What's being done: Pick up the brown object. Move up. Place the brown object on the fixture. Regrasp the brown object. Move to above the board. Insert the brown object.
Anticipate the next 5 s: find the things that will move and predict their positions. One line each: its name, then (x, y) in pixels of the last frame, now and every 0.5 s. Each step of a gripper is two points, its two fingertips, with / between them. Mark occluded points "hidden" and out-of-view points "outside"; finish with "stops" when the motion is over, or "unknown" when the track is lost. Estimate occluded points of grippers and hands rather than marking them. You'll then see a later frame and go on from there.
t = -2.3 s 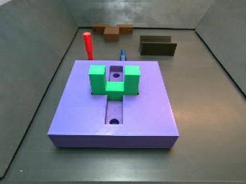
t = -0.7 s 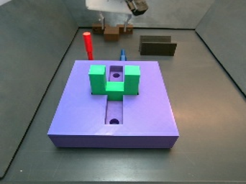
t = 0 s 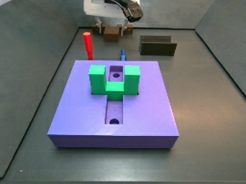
brown T-shaped block with two holes: (112, 32) (112, 32) (112, 32) (112, 32) (112, 32) (113, 32) (113, 32) (113, 24) (114, 21) (120, 22) (130, 20)
gripper: (121, 34)/(101, 32) (121, 35)/(101, 33) (120, 38)/(101, 36) (120, 39)/(101, 37) (115, 39)/(106, 38) (117, 37)/(108, 36) (117, 37)/(108, 36) (116, 32)/(107, 31) (116, 27)/(106, 26) (123, 25)/(113, 25) (132, 23)/(122, 23)

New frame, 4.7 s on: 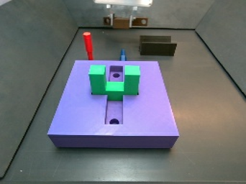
brown T-shaped block with two holes: (124, 23) (133, 19) (140, 20) (148, 23) (152, 27) (154, 32) (156, 34) (158, 36) (161, 38) (162, 38) (163, 38)
gripper: (126, 26)/(116, 25) (136, 20)/(126, 20) (145, 18)/(134, 18) (153, 19)/(142, 20) (159, 22)/(147, 22) (160, 28)/(149, 28) (164, 30)/(152, 29) (165, 31)/(154, 31) (169, 36)/(157, 36) (171, 37)/(160, 36) (172, 35)/(161, 35)

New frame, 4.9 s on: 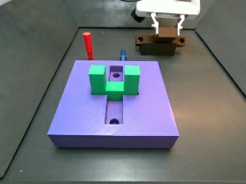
gripper: (172, 36)/(161, 35) (173, 34)/(161, 33) (172, 33)/(161, 33) (181, 28)/(156, 28) (189, 19)/(163, 20) (198, 15)/(172, 17) (201, 12)/(175, 15) (204, 7)/(177, 11) (206, 2)/(177, 5) (203, 4)/(173, 4) (189, 18)/(162, 17)

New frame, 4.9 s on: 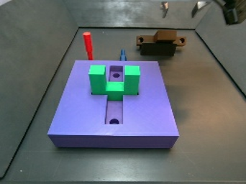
brown T-shaped block with two holes: (163, 39) (163, 39) (163, 39) (163, 39) (163, 39) (163, 39) (161, 39) (160, 38) (160, 38) (161, 34) (168, 0)
gripper: (192, 15)/(165, 15) (183, 25)/(157, 24) (179, 31)/(154, 31) (176, 35)/(152, 36) (175, 36)/(151, 37) (174, 37)/(150, 38) (167, 37)/(157, 38) (168, 36)/(157, 37) (167, 36)/(156, 36) (167, 33)/(157, 34) outside

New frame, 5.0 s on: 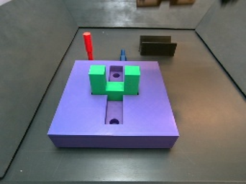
brown T-shaped block with two holes: (168, 0) hidden hidden hidden (153, 0) (136, 7) (118, 20) (116, 31) (115, 40) (114, 46) (117, 54)
gripper: outside outside outside outside outside outside outside (120, 19)/(106, 15) (117, 22)/(109, 16) (112, 30)/(110, 22) (116, 32)/(117, 23)

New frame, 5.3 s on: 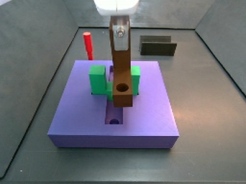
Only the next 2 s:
brown T-shaped block with two holes: (121, 60) (113, 63) (114, 70) (114, 77) (115, 83)
gripper: (120, 42)/(120, 32) (113, 46)/(113, 35) (114, 58)/(115, 48) (119, 67)/(119, 57) (107, 68)/(108, 58)

